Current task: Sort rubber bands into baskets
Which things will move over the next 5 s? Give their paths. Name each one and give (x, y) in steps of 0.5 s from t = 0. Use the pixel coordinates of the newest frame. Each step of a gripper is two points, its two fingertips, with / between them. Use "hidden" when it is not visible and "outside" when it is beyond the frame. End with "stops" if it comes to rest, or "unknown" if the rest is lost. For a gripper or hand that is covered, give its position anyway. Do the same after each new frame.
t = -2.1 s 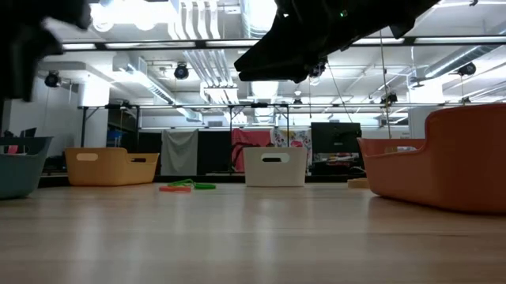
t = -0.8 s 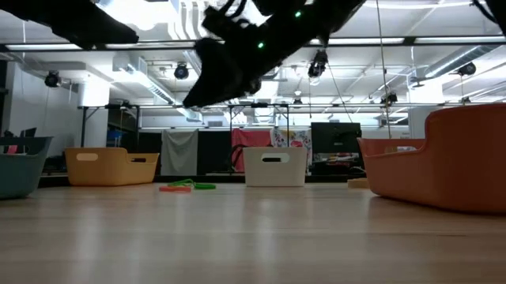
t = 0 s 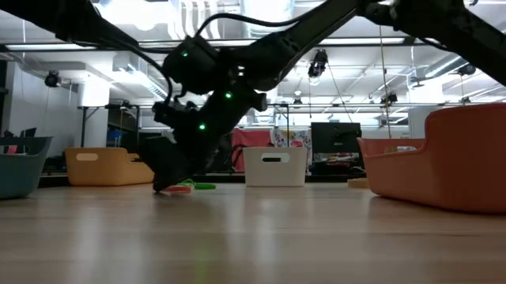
red rubber band: (175, 189) (175, 189) (167, 185) (163, 189) (161, 191) (161, 191) (164, 190) (172, 175) (207, 129) (296, 135) (384, 142)
robot's right gripper: (158, 185)/(174, 179) (162, 197)/(171, 193) (170, 193)/(170, 193) (179, 160)/(179, 160) (169, 171)/(173, 170) (160, 189)/(172, 186) (166, 199)/(169, 198) (168, 180)/(168, 180) (200, 118)/(200, 118) (283, 66)/(283, 66) (403, 127)/(403, 127)

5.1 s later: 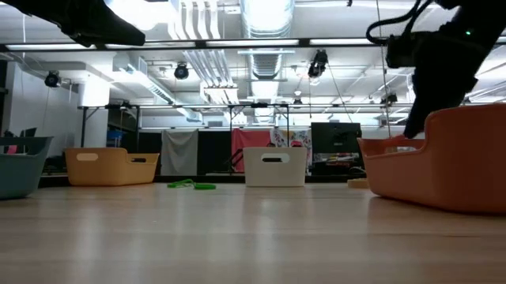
robot's left gripper: (144, 40)/(144, 38) (144, 40)/(144, 37) (144, 40)/(144, 37) (151, 29)/(150, 24) (190, 12)/(183, 3) outside outside (161, 11)/(150, 1) (172, 16)/(161, 7) outside (177, 1)/outside
robot's right gripper: (409, 134)/(409, 135) (384, 124)/(386, 128) (294, 66)/(293, 70) (283, 56)/(283, 59) (280, 59)/(280, 62) (275, 71)/(275, 74) (275, 75)/(275, 78) (276, 91)/(277, 91) (279, 100)/(279, 101) (275, 90)/(275, 90) (273, 87)/(274, 87)

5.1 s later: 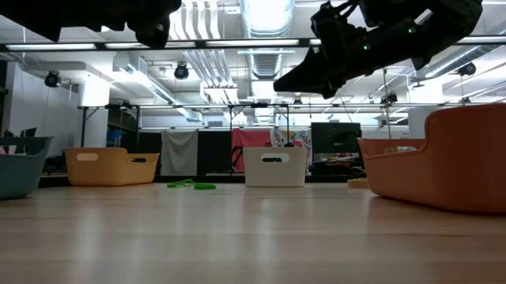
robot's left gripper: (177, 2)/outside outside (183, 3)/outside outside outside outside (164, 3)/outside outside (127, 4)/outside outside outside
robot's right gripper: (273, 87)/(273, 87) (274, 89)/(274, 90) (274, 90)/(274, 90) (275, 93)/(275, 93) (276, 94)/(276, 95) (276, 95)/(276, 95) (278, 101)/(278, 101) (280, 95)/(280, 95) (303, 98)/(303, 98) (341, 124)/(341, 124) (358, 148)/(359, 148)

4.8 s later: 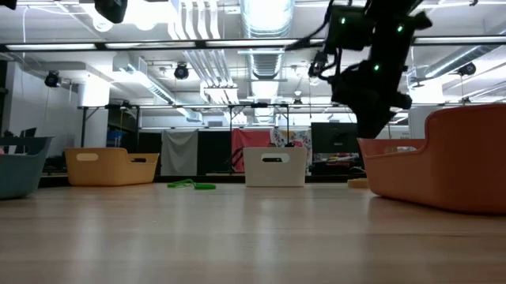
tan rubber band: (366, 183) (366, 183) (366, 183) (366, 184) (360, 168) (333, 111) (281, 93) (233, 89) (224, 86) (219, 79) (217, 70)
robot's left gripper: outside outside outside outside outside (153, 1)/outside outside (199, 16)/(186, 0) (212, 50)/(201, 37) (221, 69)/(213, 61) (217, 72)/(217, 72)
robot's right gripper: (363, 147)/(363, 146) (355, 163)/(356, 163) (356, 181)/(362, 180) (359, 194)/(366, 191) (357, 169)/(357, 169) (324, 85)/(324, 85) (272, 25)/(272, 25) (220, 37)/(220, 37) (207, 30)/(207, 30) (204, 16)/(204, 16) (205, 14)/(205, 14)

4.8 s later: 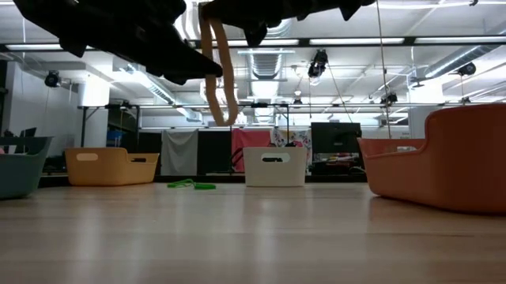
tan rubber band: (219, 71) (209, 74) (175, 99) (148, 115) (115, 129) (118, 149) (120, 153) hidden hidden hidden hidden
robot's left gripper: (221, 73)/(218, 70) (214, 76)/(214, 76) (194, 75)/(194, 75) (156, 89)/(156, 89) (122, 114)/(122, 114) (118, 135)/(118, 135) (115, 135)/(117, 137) (112, 130)/(117, 137) (126, 123)/(132, 129) (153, 117)/(149, 119) (178, 119)/(175, 124)
robot's right gripper: (204, 12)/(204, 12) (208, 19)/(208, 20) (225, 63)/(229, 70) (238, 81)/(241, 88) (243, 88)/(246, 95) (246, 94)/(249, 101) (246, 95)/(249, 102) (246, 97)/(249, 104) (247, 101)/(250, 107) (252, 113)/(254, 118) (289, 107)/(287, 113)

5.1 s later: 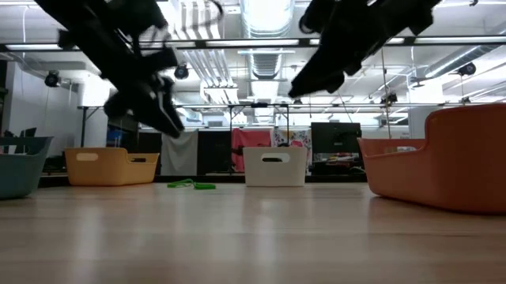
green rubber band: (182, 184) (182, 184) (182, 184) (180, 184) (170, 183) (178, 184) (199, 185) (202, 180) (208, 170) (215, 159) (219, 153)
robot's left gripper: (182, 127)/(178, 133) (177, 168)/(174, 174) (174, 179)/(170, 185) (172, 178)/(167, 182) (165, 190)/(163, 191) (177, 167)/(177, 167) (201, 94)/(201, 94) (194, 154)/(192, 154) (194, 188)/(190, 193) (196, 185)/(196, 185) (213, 99)/(213, 99)
robot's right gripper: (291, 92)/(289, 100) (297, 72)/(294, 82) (296, 76)/(293, 85) (294, 73)/(292, 83) (294, 73)/(292, 83) (294, 71)/(292, 82) (274, 74)/(273, 82) (271, 78)/(270, 86) (273, 79)/(272, 88) (273, 79)/(272, 88) (266, 85)/(266, 93)

